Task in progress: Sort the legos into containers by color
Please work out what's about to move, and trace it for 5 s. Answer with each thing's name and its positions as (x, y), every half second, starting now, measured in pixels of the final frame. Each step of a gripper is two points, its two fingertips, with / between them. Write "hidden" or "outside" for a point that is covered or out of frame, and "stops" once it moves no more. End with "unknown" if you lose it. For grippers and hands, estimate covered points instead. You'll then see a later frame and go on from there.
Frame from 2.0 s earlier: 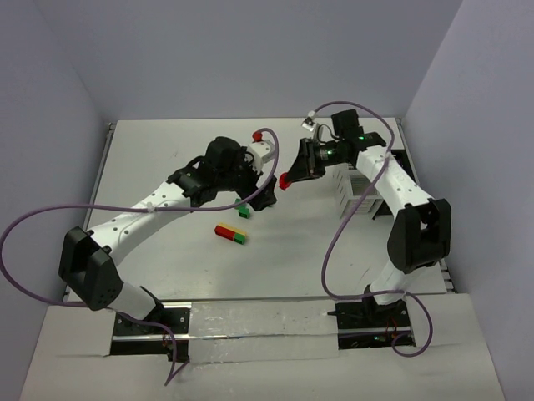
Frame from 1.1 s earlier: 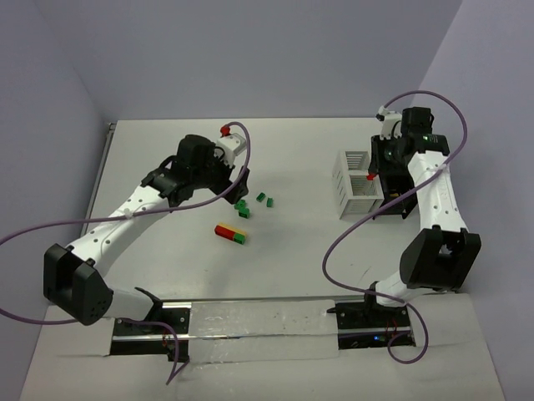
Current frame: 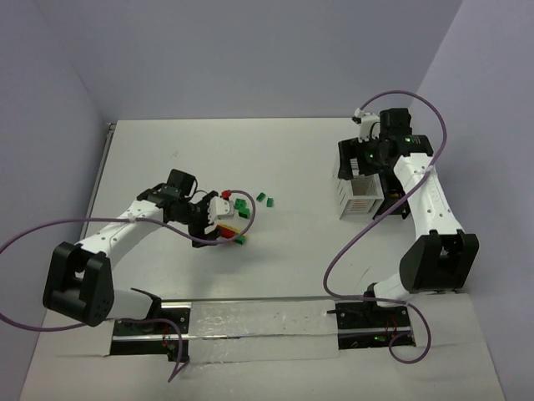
long red lego brick: (224, 232) (224, 232) (226, 235) (234, 200) (242, 182) (249, 185) (250, 186) (245, 181) (240, 176) (245, 174) (249, 172)
long yellow lego plate: (232, 230) (232, 230) (233, 232) (237, 193) (243, 174) (250, 176) (252, 176) (247, 171) (242, 165) (246, 164) (251, 162)
square green lego brick: (239, 238) (239, 238) (241, 240) (247, 196) (254, 173) (261, 177) (265, 179) (265, 184) (265, 190) (369, 148) hidden
robot's left gripper: (216, 220)/(218, 244) (225, 216)/(223, 236) (231, 227)/(228, 240) (233, 210)/(235, 219) (239, 181)/(245, 188) (246, 182)/(252, 190) (248, 182)/(254, 190) (246, 182)/(253, 189) (234, 171)/(241, 177) (238, 169)/(245, 176) (243, 168)/(250, 174)
robot's right gripper: (339, 176)/(364, 170) (321, 180)/(342, 174) (310, 191)/(326, 191) (308, 176)/(325, 178) (271, 174)/(283, 177) (261, 174)/(271, 180) (262, 177)/(266, 180) (261, 177)/(266, 179) (268, 187)/(272, 189) (380, 142)/(391, 142) (390, 160)/(401, 159)

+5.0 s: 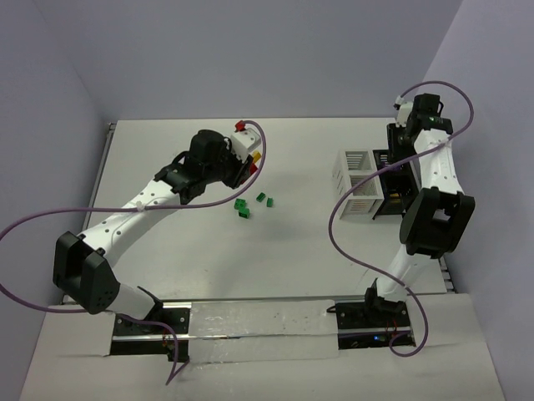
long red lego brick: (249, 172) (249, 172) (252, 167) (255, 164) (262, 168) (265, 169) (265, 169) (277, 172) (283, 177) (279, 181) (276, 184)
long yellow lego plate: (251, 162) (251, 162) (252, 158) (254, 155) (261, 157) (264, 158) (264, 157) (275, 163) (280, 169) (275, 172) (271, 175)
robot's left gripper: (243, 168)/(250, 174) (243, 168)/(250, 174) (245, 168)/(252, 174) (249, 161)/(257, 165) (257, 164)/(265, 169) (259, 163)/(267, 168) (259, 163)/(267, 168) (237, 154)/(258, 166) (244, 145)/(259, 153) (263, 156)/(272, 162) (270, 160)/(279, 165)
robot's right gripper: (390, 159)/(400, 158) (389, 162)/(403, 161) (366, 140)/(390, 141) (286, 144)/(302, 147) (263, 152)/(277, 159) (260, 158)/(270, 164) (262, 161)/(268, 164) (275, 167)/(280, 167) (284, 172)/(291, 169) (274, 178)/(282, 175) (272, 179)/(280, 176)

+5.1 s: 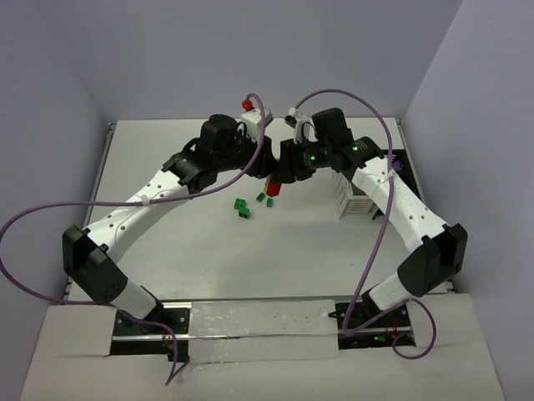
long red lego brick: (275, 185) (275, 184) (284, 183) (319, 176) (367, 168) (368, 174) (366, 181) (365, 188) stops
long yellow lego plate: (270, 176) (270, 176) (257, 171) (245, 165) (245, 160) (251, 160) (258, 161) (264, 162) (269, 171) (273, 184) (274, 191)
robot's left gripper: (271, 160)/(280, 166) (275, 162)/(277, 164) (260, 159)/(262, 160) (244, 153)/(246, 154) (246, 148)/(249, 149) (252, 149)/(255, 150) (254, 147)/(256, 148) (259, 142)/(260, 142) (269, 161)/(269, 162) (277, 176)/(277, 177) (278, 179)/(278, 180)
robot's right gripper: (272, 180)/(279, 177) (271, 180)/(279, 177) (280, 181)/(287, 178) (323, 166)/(332, 165) (367, 164)/(378, 164) (365, 170)/(376, 169) (351, 180)/(378, 178) (310, 164)/(329, 155) (288, 153)/(295, 146) (278, 177)/(282, 170) (278, 180)/(281, 176)

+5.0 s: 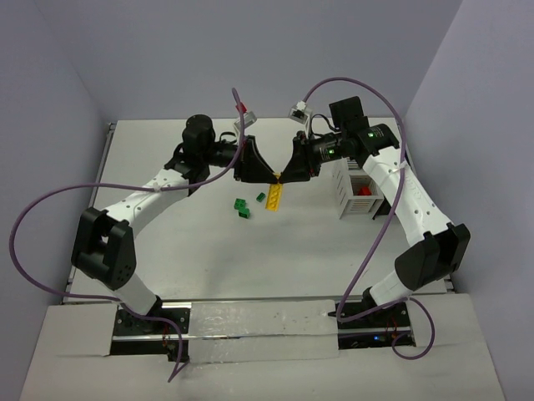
long yellow lego plate: (275, 191) (293, 187) (373, 178) (409, 183) (404, 183) (400, 191) stops
robot's left gripper: (278, 179)/(278, 180) (279, 170)/(278, 182) (236, 143)/(253, 154) (214, 140)/(239, 147) (215, 140)/(239, 147) (215, 140)/(238, 147) (210, 143)/(231, 149) (196, 140)/(217, 140) stops
robot's right gripper: (278, 180)/(281, 176) (281, 179)/(282, 177) (383, 165)/(386, 165) (422, 171)/(426, 171) (414, 170)/(418, 171) (392, 177)/(418, 183) (310, 160)/(330, 147) (270, 200)/(288, 194) (264, 201)/(281, 198) (267, 203)/(278, 202) (276, 203)/(281, 202)

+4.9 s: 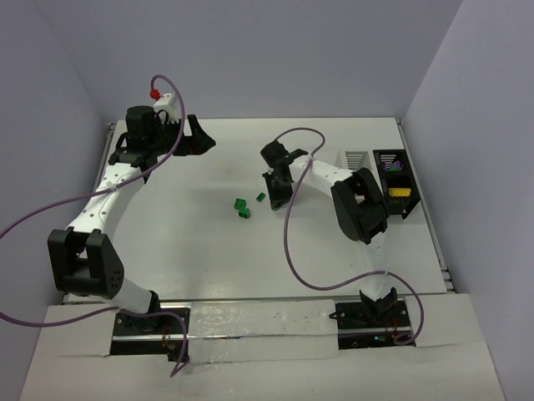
small green lego brick: (276, 205) hidden hidden hidden hidden (390, 161) stops
robot's left gripper: (193, 142)/(215, 142) (214, 146)/(237, 153) (214, 143)/(237, 150) (215, 142)/(238, 148) (214, 140)/(237, 146) (188, 140)/(208, 141) (189, 139)/(208, 140) (190, 140)/(208, 141) (190, 140)/(208, 141) (196, 140)/(216, 143) (197, 141)/(217, 144)
robot's right gripper: (274, 207)/(278, 206) (347, 126)/(352, 127) (393, 148)/(398, 148) (389, 157)/(397, 157) (347, 142)/(368, 140) (259, 197)/(272, 188) (243, 221)/(254, 210) (240, 217)/(249, 208) (249, 216)/(254, 210) (372, 140)/(381, 139) (393, 151)/(401, 150)

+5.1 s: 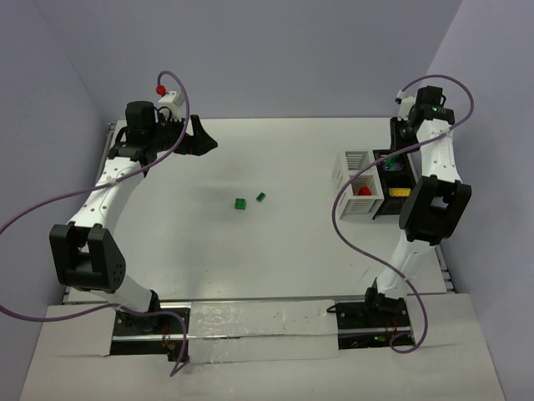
square green lego brick: (240, 204) (240, 204) (240, 204) (240, 204) (239, 206) (244, 199) (374, 122) hidden hidden hidden (399, 164)
robot's left gripper: (197, 140)/(217, 143) (198, 140)/(218, 143) (186, 135)/(204, 135) (186, 137)/(204, 137) (186, 136)/(204, 137) (186, 136)/(204, 137) (196, 138)/(215, 141) (197, 139)/(216, 142) (197, 138)/(216, 141) (196, 136)/(216, 139) (192, 135)/(212, 136)
robot's right gripper: (392, 154)/(400, 153) (368, 153)/(391, 149) (250, 192)/(267, 176) (230, 206)/(244, 188) (233, 213)/(242, 199) (247, 203)/(252, 195) (371, 127)/(381, 124) (390, 152)/(400, 150) (390, 158)/(408, 154) (330, 152)/(351, 144) (266, 195)/(281, 185)

